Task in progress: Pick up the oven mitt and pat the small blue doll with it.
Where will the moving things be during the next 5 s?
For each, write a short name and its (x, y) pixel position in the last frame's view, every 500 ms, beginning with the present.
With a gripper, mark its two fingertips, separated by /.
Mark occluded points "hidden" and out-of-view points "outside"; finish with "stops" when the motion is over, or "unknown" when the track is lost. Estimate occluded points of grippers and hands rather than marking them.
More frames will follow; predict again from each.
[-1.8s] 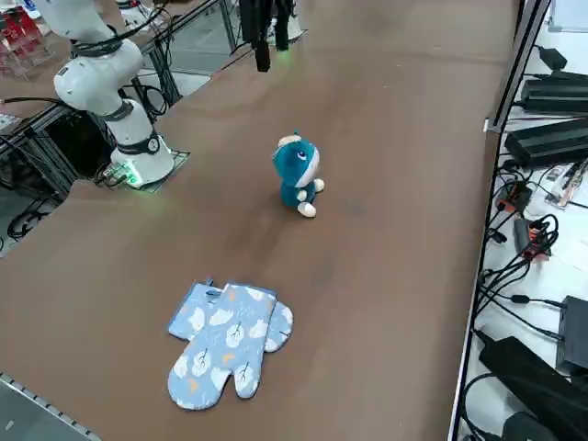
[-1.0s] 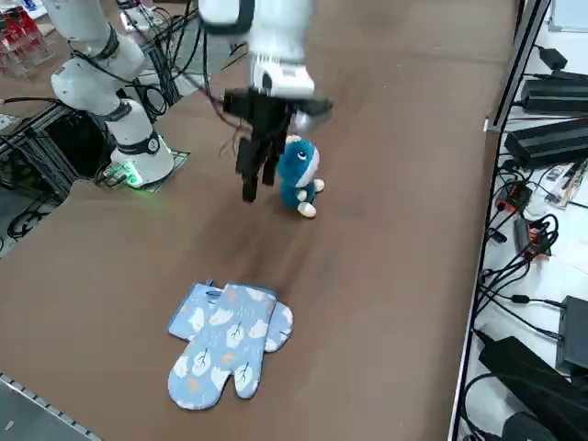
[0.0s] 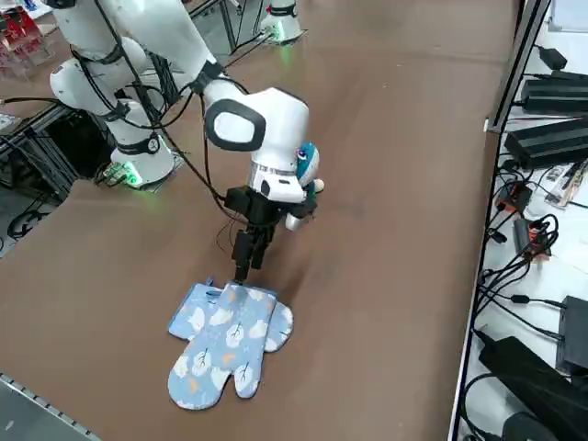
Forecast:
blue patterned oven mitt: (224, 347) (224, 347) (224, 347) (228, 342) (233, 335) (237, 307) (244, 256) (262, 204) (277, 166) (281, 168) (284, 171)
gripper: (238, 283)/(255, 269) (239, 297)/(256, 286) (234, 309)/(250, 298) (234, 316)/(244, 309) (244, 310)/(244, 309) (240, 284)/(241, 283) (233, 221)/(234, 221) (255, 156)/(256, 155) (281, 142)/(282, 141) (302, 136)/(303, 136) (284, 146)/(284, 146)

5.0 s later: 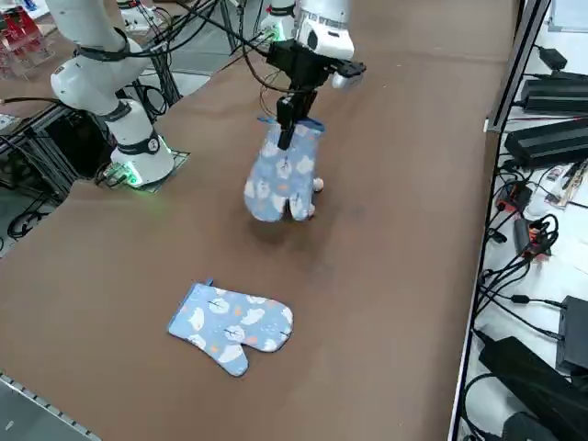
blue patterned oven mitt: (284, 171) (288, 172) (292, 174) (291, 172) (281, 167) (286, 173) (292, 179) (255, 234) (217, 288) (201, 317) (207, 319)
gripper: (284, 146)/(284, 146) (287, 139)/(288, 138) (299, 141)/(299, 140) (282, 149)/(283, 148) (280, 140)/(281, 139) (295, 136)/(296, 136) (288, 155)/(289, 155) (248, 203)/(249, 202) (212, 265)/(213, 264) (197, 301)/(198, 300) (208, 304)/(208, 303)

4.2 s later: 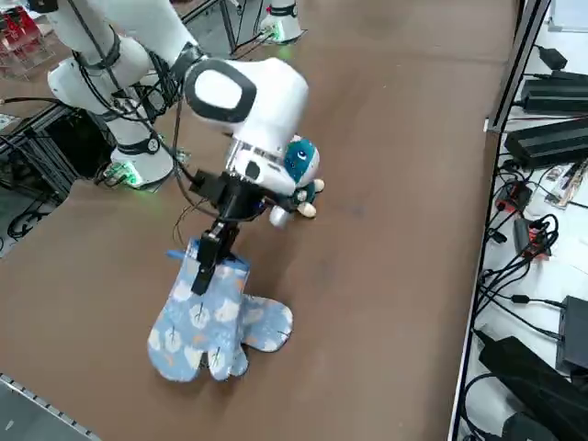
blue patterned oven mitt: (198, 315) (204, 318) (210, 321) (215, 318) (220, 313) (223, 309) stops
gripper: (199, 289)/(199, 288) (199, 306)/(200, 306) (219, 296)/(219, 296) (230, 290)/(230, 284) (243, 276)/(247, 261) (254, 260)/(260, 243) (269, 221)/(280, 203) (289, 150)/(306, 127) (301, 90)/(318, 65) (299, 64)/(313, 44) (288, 61)/(302, 41)

